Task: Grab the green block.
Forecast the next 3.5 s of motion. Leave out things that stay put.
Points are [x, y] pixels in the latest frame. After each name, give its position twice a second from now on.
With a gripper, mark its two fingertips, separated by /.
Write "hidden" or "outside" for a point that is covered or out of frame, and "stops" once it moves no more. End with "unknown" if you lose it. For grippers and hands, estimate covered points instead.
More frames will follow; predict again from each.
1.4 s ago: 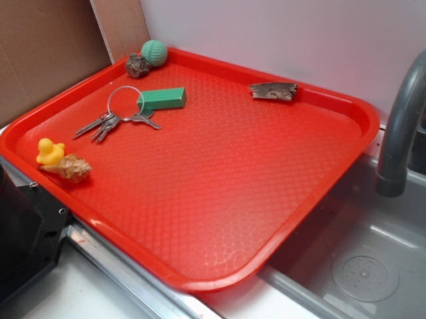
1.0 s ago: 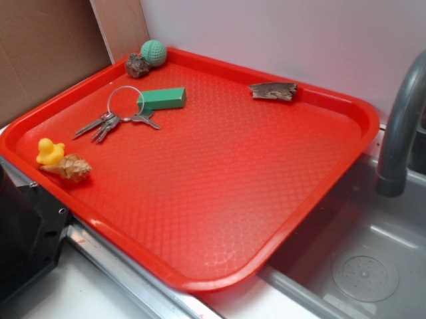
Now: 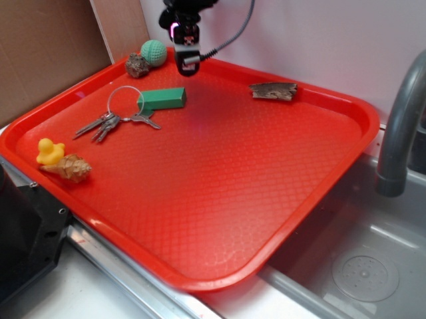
green block: [162, 99] [162, 99] [162, 99] [162, 100] [161, 103] [148, 101] [127, 48] [124, 9]
robot's right gripper: [176, 41]/[186, 66] [187, 79]/[186, 105] [152, 61]/[150, 88] [157, 85]/[155, 110] [167, 95]/[165, 119] [157, 100]/[155, 120] [138, 39]/[140, 58] outside/[149, 5]

